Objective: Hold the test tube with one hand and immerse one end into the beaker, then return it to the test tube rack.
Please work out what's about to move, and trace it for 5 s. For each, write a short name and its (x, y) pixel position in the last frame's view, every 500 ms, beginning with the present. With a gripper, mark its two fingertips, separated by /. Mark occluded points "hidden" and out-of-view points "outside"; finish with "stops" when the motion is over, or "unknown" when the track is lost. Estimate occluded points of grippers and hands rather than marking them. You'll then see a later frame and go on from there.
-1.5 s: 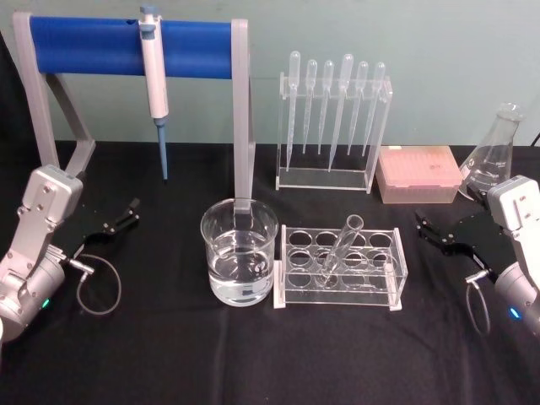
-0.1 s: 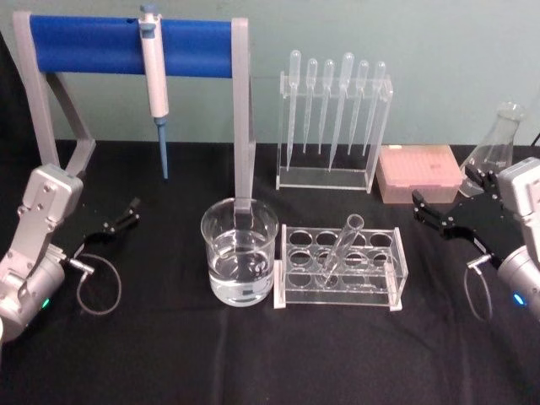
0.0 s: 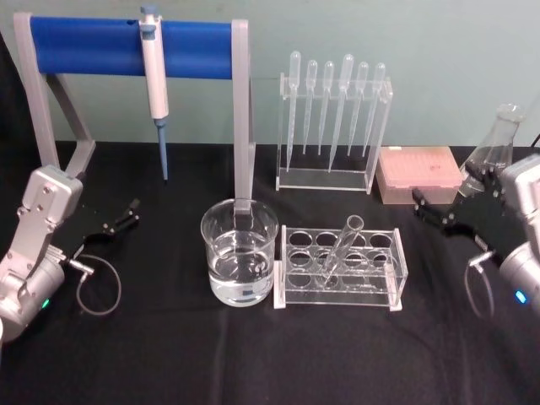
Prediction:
glass test tube: (339, 251) (339, 251) (339, 251) (339, 251) (339, 251) (339, 251) (338, 240) (335, 220) (332, 198) (328, 171) (327, 170)
right gripper: (415, 192)/(468, 165) (387, 223)/(431, 186) (360, 255)/(394, 206) (343, 265)/(371, 216) (337, 256)/(359, 218) (331, 247)/(347, 219) (327, 230)/(339, 208) (324, 205)/(333, 185) (320, 178)/(328, 160) (315, 146)/(324, 129) (315, 144)/(324, 127)

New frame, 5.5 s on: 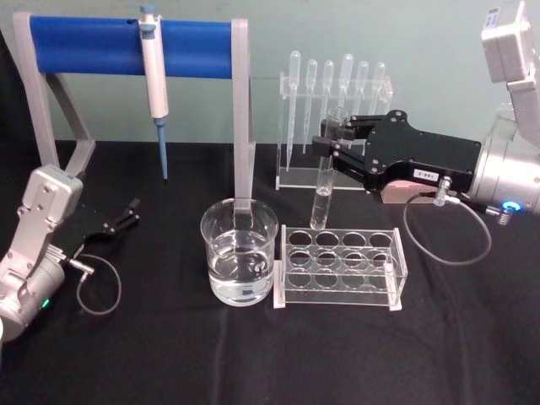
glass test tube: (327, 170) (327, 170) (327, 170) (327, 170) (327, 170) (327, 170) (327, 170) (327, 170) (327, 170) (327, 170) (294, 156)
right gripper: (315, 144)/(324, 127) (315, 144)/(324, 127) (315, 144)/(324, 127) (315, 144)/(324, 127) (315, 144)/(324, 127) (315, 144)/(324, 127) (315, 144)/(324, 127) (315, 144)/(324, 127) (315, 144)/(324, 127) (315, 144)/(324, 127) (282, 129)/(291, 111)

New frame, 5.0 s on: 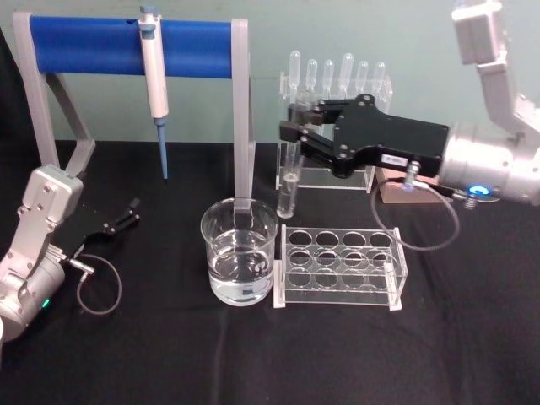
glass test tube: (294, 156) (276, 180) (257, 205) (246, 224) (246, 233) stops
right gripper: (282, 129)/(291, 111) (262, 155)/(271, 138) (242, 182)/(251, 165) (229, 204)/(238, 188) (230, 214)/(238, 199) stops

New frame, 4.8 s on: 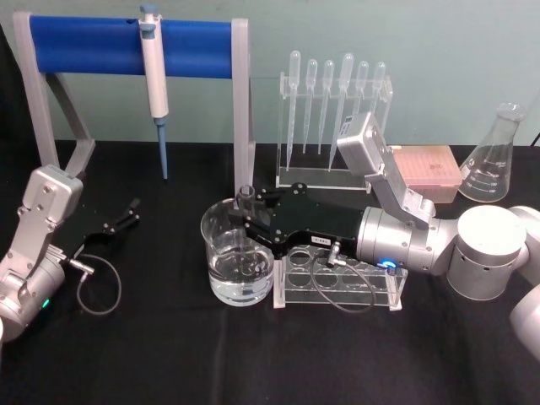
glass test tube: (246, 235) (246, 235) (246, 235) (246, 235) (246, 235) (246, 235) (246, 235) (246, 235) (279, 209) (313, 183) (335, 177)
right gripper: (230, 216)/(239, 201) (230, 216)/(239, 201) (230, 216)/(239, 201) (230, 216)/(239, 201) (230, 216)/(239, 201) (230, 216)/(239, 201) (230, 216)/(239, 201) (230, 216)/(239, 201) (268, 188)/(276, 172) (305, 160)/(314, 143) (329, 153)/(338, 136)

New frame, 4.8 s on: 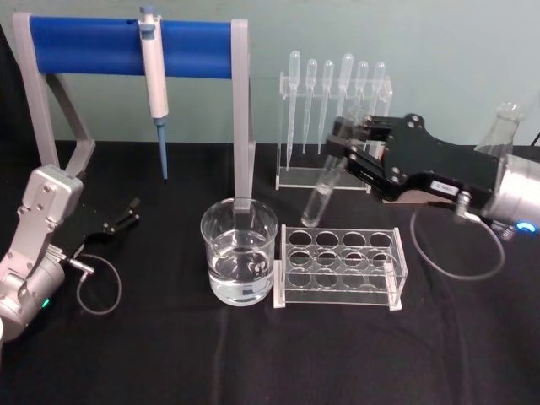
glass test tube: (333, 168) (339, 190) (344, 211) (344, 226) (338, 239) (335, 245) (337, 250) stops
right gripper: (327, 143)/(337, 126) (332, 167)/(341, 151) (336, 191)/(344, 176) (334, 206)/(343, 192) (327, 220)/(337, 205) (323, 228)/(334, 210) (318, 232)/(336, 199) (350, 205)/(383, 175) (391, 170)/(440, 146) (408, 190)/(463, 175) (407, 188)/(462, 173)

